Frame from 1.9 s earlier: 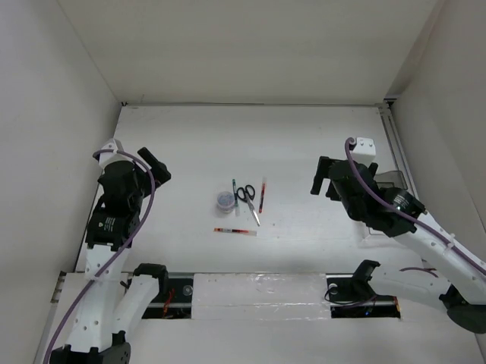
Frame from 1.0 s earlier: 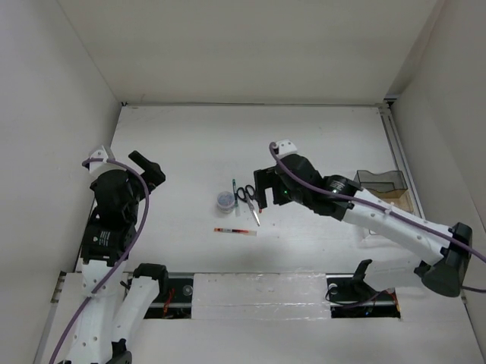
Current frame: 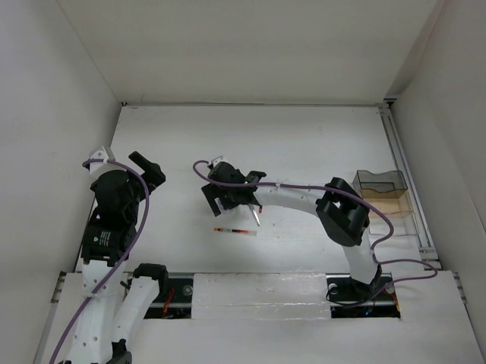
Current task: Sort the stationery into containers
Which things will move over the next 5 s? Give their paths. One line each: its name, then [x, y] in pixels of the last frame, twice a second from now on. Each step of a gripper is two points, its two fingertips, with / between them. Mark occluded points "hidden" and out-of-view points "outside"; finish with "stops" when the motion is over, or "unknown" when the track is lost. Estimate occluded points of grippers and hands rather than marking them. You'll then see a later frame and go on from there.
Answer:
clear jar of paper clips: [226, 202] [226, 202] [226, 202] [225, 191] [300, 157] [369, 162] [383, 168] [391, 174] [391, 178] [390, 181] [388, 184]
robot's right gripper: [216, 209]/[236, 198] [217, 208]/[235, 198] [217, 204]/[231, 196] [214, 197]/[229, 189] [288, 144]/[305, 145] [369, 152]/[383, 163] [391, 158]/[403, 172] [390, 165]/[400, 179] [393, 171]/[402, 185] [392, 172]/[402, 186] [389, 169]/[402, 188]

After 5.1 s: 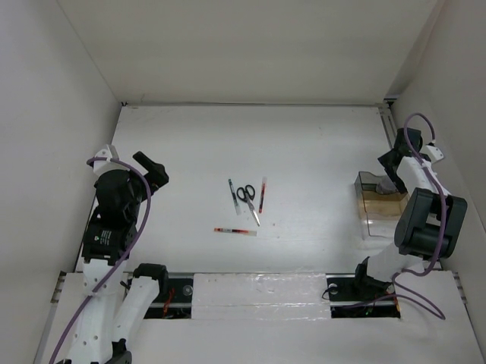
red pen: [263, 195] [263, 195] [263, 195] [263, 195] [263, 195] [263, 195] [265, 194] [282, 186] [325, 169] [390, 184] [390, 192]
robot's right gripper: [389, 167]/[403, 188] [373, 150]/[391, 170] [294, 151]/[319, 155] [255, 180]/[275, 176] [256, 177]/[273, 176] [260, 185]/[273, 185] [262, 193]/[269, 193] [269, 192]/[269, 192] [326, 163]/[326, 163] [396, 178]/[396, 178] [393, 190]/[393, 191]

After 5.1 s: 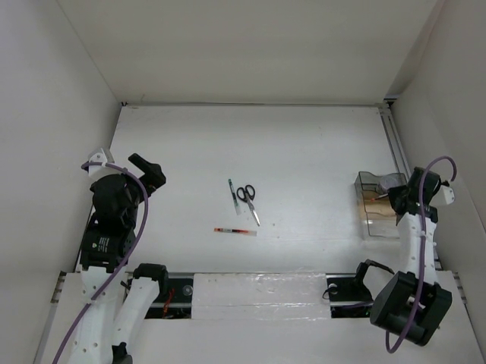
red pen: [390, 194] [388, 203] [383, 213] stops
green pen: [235, 197] [235, 197] [235, 197] [235, 197] [235, 197] [235, 197] [235, 197] [229, 199] [238, 193] [327, 157] [386, 188]
robot's right gripper: [393, 194]/[393, 194] [391, 201]/[391, 203] [389, 193]/[393, 211] [361, 154]/[376, 173] [243, 174]/[264, 171] [223, 184]/[241, 176] [226, 190]/[238, 185] [228, 190]/[229, 190] [217, 183]/[218, 183] [337, 147]/[337, 147] [397, 184]/[398, 185]

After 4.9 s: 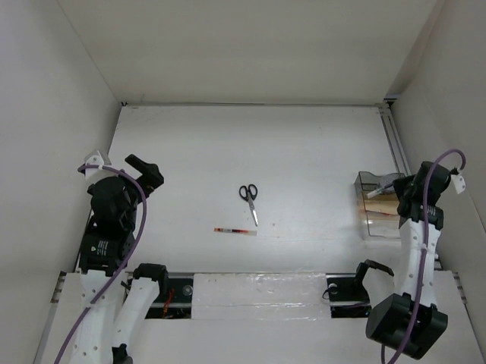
green pen: [386, 187] [385, 197] [384, 205] [384, 207] [384, 209] hidden [384, 205] stops
orange pen: [235, 231] [235, 231] [235, 231] [235, 231] [235, 231] [235, 231] [235, 231] [235, 231] [235, 231] [231, 228] [287, 205]
robot's left gripper: [130, 182]/[155, 165] [132, 182]/[157, 164] [133, 182]/[158, 164] [133, 182]/[159, 164] [133, 182]/[159, 164] [131, 182]/[156, 164] [139, 188]/[164, 170] [142, 188]/[166, 171] [144, 185]/[168, 168] [142, 184]/[166, 167] [139, 183]/[164, 166]
robot's right gripper: [399, 179]/[399, 180] [400, 195]/[400, 195] [397, 205]/[398, 205] [398, 202]/[399, 209] [390, 177]/[398, 201] [240, 181]/[261, 170] [224, 221]/[237, 202] [228, 244]/[237, 226] [227, 240]/[233, 229] [227, 236]/[227, 236] [269, 166]/[269, 166]

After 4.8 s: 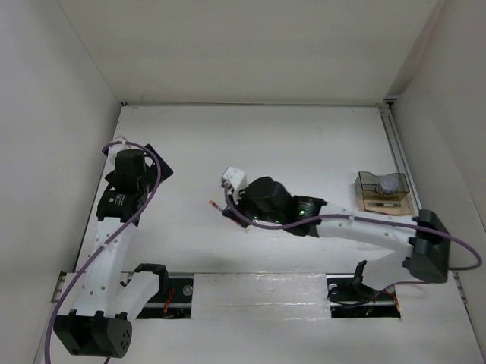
orange pen: [229, 216] [361, 190] [387, 195] [387, 200] [385, 206] [384, 209] [384, 208] [384, 208] [384, 208] hidden hidden
robot's left gripper: [140, 184]/[164, 166] [140, 183]/[164, 166] [139, 183]/[163, 165] [140, 182]/[165, 165] [142, 181]/[166, 164] [143, 180]/[167, 164] [143, 180]/[168, 164] [175, 181]/[200, 169] [232, 194]/[257, 187] [230, 189]/[252, 182] [222, 196]/[241, 190]
robot's right gripper: [225, 211]/[225, 211] [381, 167]/[381, 167] [399, 195]/[399, 195] [398, 197]/[398, 197] [396, 205]/[396, 206] [394, 195]/[396, 213] [393, 168]/[399, 190] [357, 149]/[372, 165] [327, 160]/[347, 170] [320, 163]/[340, 172] [318, 164]/[338, 173]

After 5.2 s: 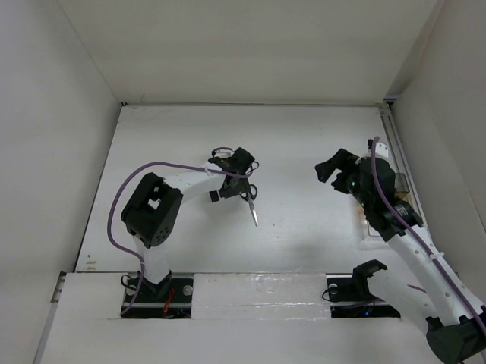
black-handled scissors: [251, 202] [249, 202] [250, 199] [254, 189] [257, 184] [262, 187] [277, 183] [332, 171] hidden hidden hidden
robot's left gripper: [221, 198]/[240, 192] [225, 196]/[237, 193] [236, 193]/[237, 192] [240, 170]/[241, 170] [244, 170]/[245, 170] [251, 171]/[252, 171] [233, 169]/[260, 171] [188, 168]/[219, 163] [187, 180]/[217, 177] [192, 179]/[222, 177] [191, 179]/[221, 177]
robot's right gripper: [317, 165]/[337, 173] [316, 166]/[336, 174] [314, 167]/[334, 174] [292, 178]/[308, 175] [259, 193]/[271, 186] [251, 185]/[255, 182] [253, 181]/[255, 181] [347, 166]/[349, 167] [402, 197]/[403, 200] [405, 213]/[405, 216] [406, 224]/[406, 227]

